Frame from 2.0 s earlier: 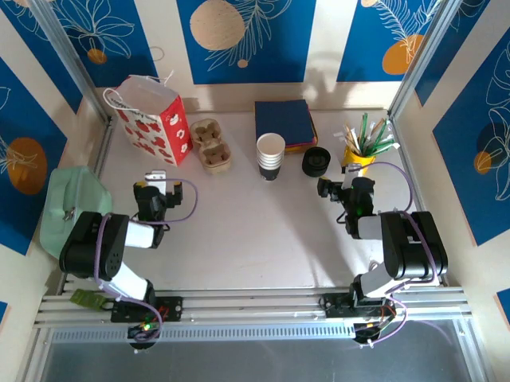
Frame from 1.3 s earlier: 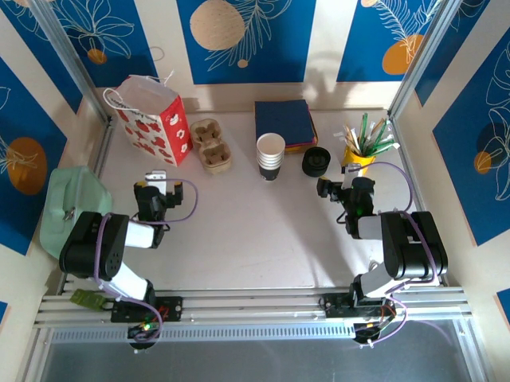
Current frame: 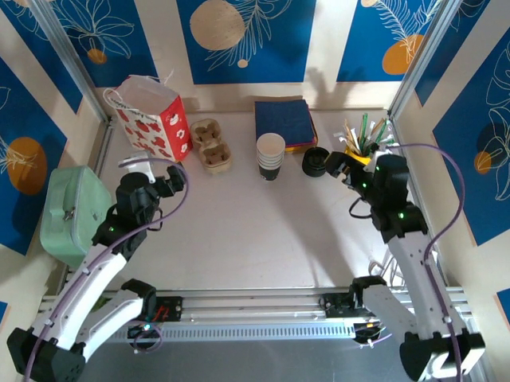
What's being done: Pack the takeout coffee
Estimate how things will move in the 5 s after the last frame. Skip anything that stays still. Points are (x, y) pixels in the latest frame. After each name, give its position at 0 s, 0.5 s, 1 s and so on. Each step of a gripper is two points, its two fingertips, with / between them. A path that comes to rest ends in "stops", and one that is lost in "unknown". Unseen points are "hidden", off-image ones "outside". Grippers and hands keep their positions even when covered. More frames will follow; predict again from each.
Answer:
green paper cup: (270, 152) (270, 152) (270, 152) (270, 152) (269, 152) (268, 151) (268, 151) (268, 144) (267, 137) (263, 168) (259, 199)
robot's left gripper: (145, 170)/(175, 163) (164, 172)/(192, 168) (170, 175)/(197, 171) (170, 176)/(197, 172) (171, 177)/(198, 174) (169, 178)/(196, 174) (166, 177)/(193, 174) stops
robot's right gripper: (333, 157)/(356, 170) (292, 144)/(315, 152) (279, 144)/(295, 147) (278, 143)/(287, 145) (280, 144)/(286, 145) (281, 145)/(284, 145) (282, 145)/(283, 145) (283, 135)/(284, 135) (285, 125)/(286, 125) (283, 159)/(284, 159) (277, 192)/(277, 192)

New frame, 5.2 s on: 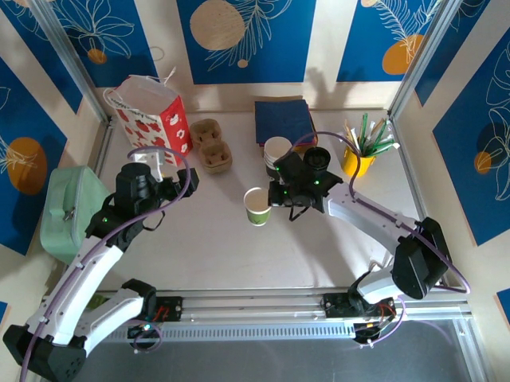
robot's right gripper: (274, 197)/(274, 197) (273, 199)/(273, 199) (271, 202)/(272, 202) (270, 206)/(276, 206) (274, 194)/(288, 194) (300, 175)/(317, 177) (311, 164)/(328, 168) (319, 159)/(335, 165) (317, 161)/(332, 166) stops

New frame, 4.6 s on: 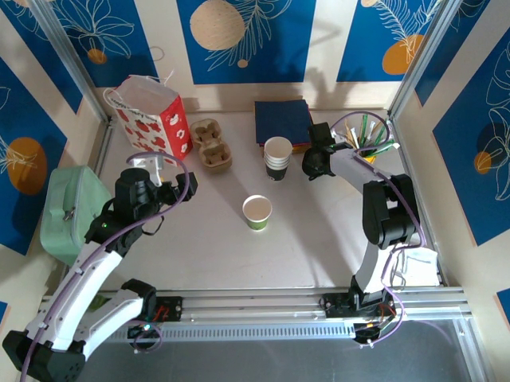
black cup lid: (316, 159) (316, 159) (313, 159) (310, 159) (308, 156) (308, 146) (296, 150) (274, 165) (255, 179) (252, 181) (251, 181)
robot's left gripper: (164, 179)/(192, 175) (163, 179)/(192, 176) (163, 179)/(192, 175) (163, 179)/(191, 175) (163, 179)/(191, 175) (163, 179)/(191, 175) (173, 174)/(200, 174) (215, 171)/(231, 173) (233, 177)/(244, 177) (242, 180)/(246, 179) (243, 180)/(245, 179)
robot's right gripper: (319, 160)/(332, 166) (319, 161)/(330, 166) (320, 161)/(328, 164) (319, 161)/(324, 163) (318, 161)/(321, 162) (321, 149)/(325, 150) (311, 149)/(315, 149) (281, 168)/(285, 168) (266, 178)/(270, 178) (263, 179)/(266, 179) (262, 179)/(266, 179)

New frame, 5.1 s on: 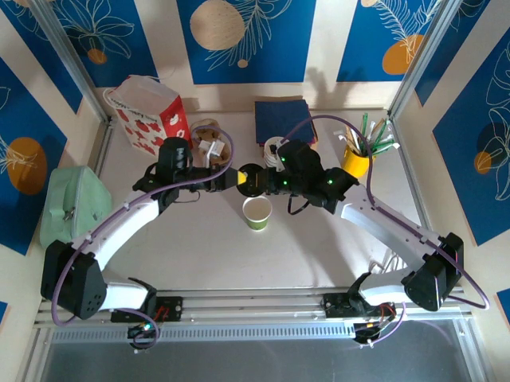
black cup lid: (251, 181) (250, 180) (244, 172) (243, 173) (241, 172) (240, 172) (238, 171) (240, 174) (242, 174) (253, 167) (261, 184)
robot's left gripper: (244, 180)/(245, 179) (242, 180)/(243, 179) (235, 173)/(236, 170) (233, 175)/(235, 171) (231, 175)/(232, 171) (231, 176)/(232, 172) (230, 176)/(231, 171) (223, 179)/(226, 165) (201, 176)/(211, 163) (190, 177)/(204, 166) (186, 173)/(200, 164)
robot's right gripper: (261, 179)/(266, 179) (261, 162)/(276, 160) (270, 182)/(282, 169) (263, 198)/(269, 180) (255, 190)/(259, 175) (251, 183)/(254, 171) (251, 179)/(252, 177) (253, 180)/(253, 180) (257, 179)/(257, 179) (267, 173)/(267, 173) (280, 182)/(280, 182)

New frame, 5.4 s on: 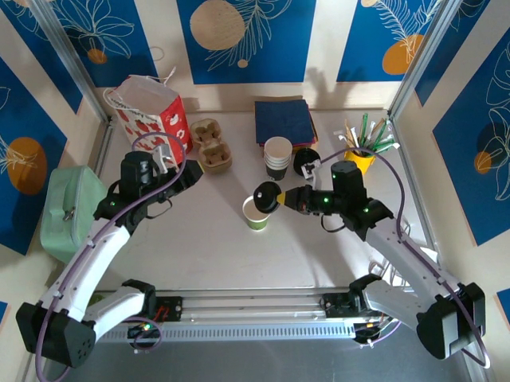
black cup lid: (268, 197) (265, 200) (264, 203) (262, 205) (260, 206) stops
robot's left gripper: (186, 177)/(200, 168) (187, 176)/(201, 167) (187, 177)/(201, 168) (189, 179)/(202, 169) (189, 178)/(203, 168) (190, 178)/(204, 168) (196, 175)/(209, 168) (222, 189)/(236, 188) (236, 200)/(250, 201) (239, 200)/(251, 201) (239, 203)/(252, 204)
robot's right gripper: (280, 199)/(280, 199) (277, 201)/(277, 201) (276, 203)/(276, 203) (273, 206)/(275, 207) (273, 208)/(276, 210) (272, 210)/(275, 214) (272, 204)/(281, 211) (270, 198)/(283, 204) (268, 202)/(281, 208) stops

